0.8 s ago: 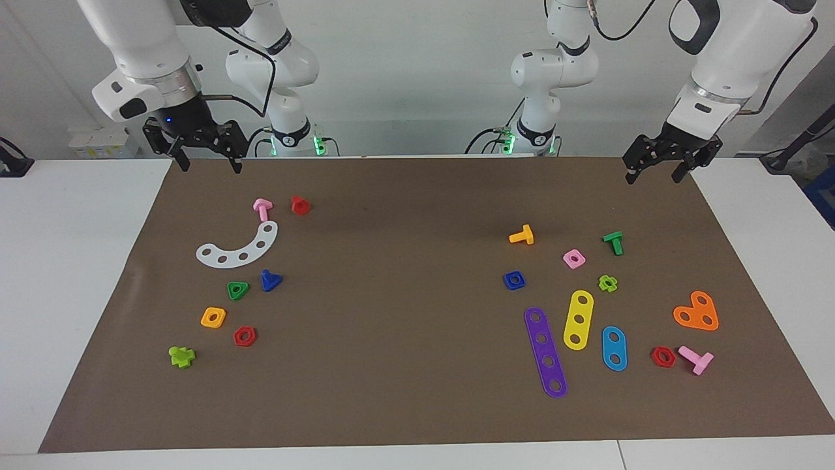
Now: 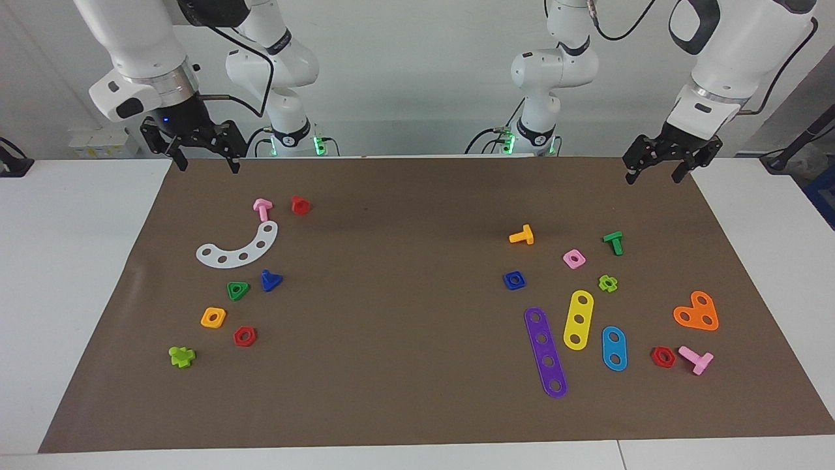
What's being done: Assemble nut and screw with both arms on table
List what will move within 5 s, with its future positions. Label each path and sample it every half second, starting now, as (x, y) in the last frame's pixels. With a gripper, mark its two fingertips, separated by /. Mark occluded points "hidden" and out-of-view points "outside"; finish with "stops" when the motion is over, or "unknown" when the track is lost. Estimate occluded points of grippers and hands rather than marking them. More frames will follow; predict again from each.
blue triangular screw: (270, 281) (270, 281) (270, 281) (270, 281) (270, 281) (270, 281) (286, 281) (346, 273) (380, 268) (414, 264) (417, 262)
robot's left gripper: (633, 180)/(676, 178) (633, 180)/(676, 178) (633, 180)/(676, 178) (633, 180)/(676, 178) (633, 180)/(676, 178) (633, 180)/(676, 178) (633, 180)/(676, 178) (629, 180)/(673, 179) (603, 188)/(648, 189) (559, 243)/(599, 241) (527, 278)/(561, 274)
robot's right gripper: (186, 167)/(234, 169) (193, 183)/(240, 186) (215, 217)/(257, 219) (233, 256)/(271, 255) (245, 274)/(277, 273) (254, 277)/(271, 276) (268, 278)/(275, 278) (350, 265)/(357, 265) (387, 261)/(394, 262) (409, 258)/(416, 259) (397, 251)/(423, 256)

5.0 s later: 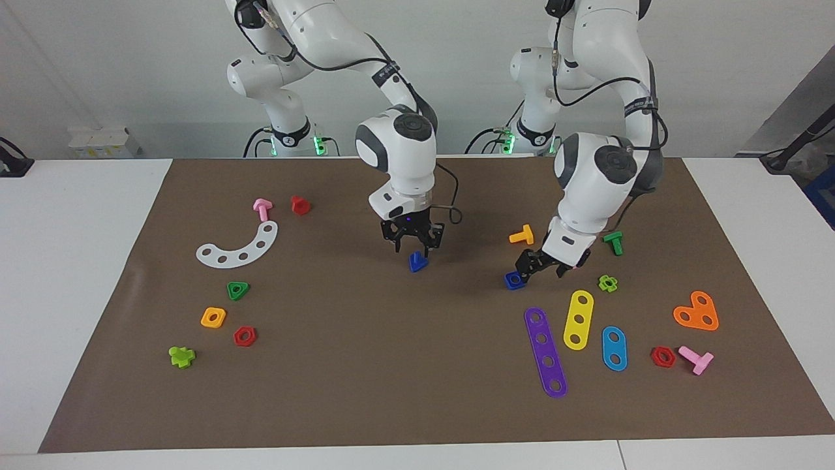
blue square nut: (514, 279) (514, 279) (514, 279) (514, 279) (517, 283) (474, 273) (439, 261) (425, 253) stops
robot's left gripper: (529, 278)/(562, 273) (507, 287)/(535, 282) (504, 285)/(530, 280) (508, 286)/(525, 283) (509, 288)/(525, 285) (469, 280)/(487, 279) (422, 264)/(440, 262) (415, 260)/(432, 258) (411, 256)/(428, 255) (414, 261)/(432, 259) (431, 271)/(467, 266)
robot's right gripper: (398, 252)/(423, 256) (322, 231)/(361, 238) (236, 206)/(279, 211) (205, 185)/(251, 188) (197, 180)/(244, 184) (186, 178)/(233, 181) stops

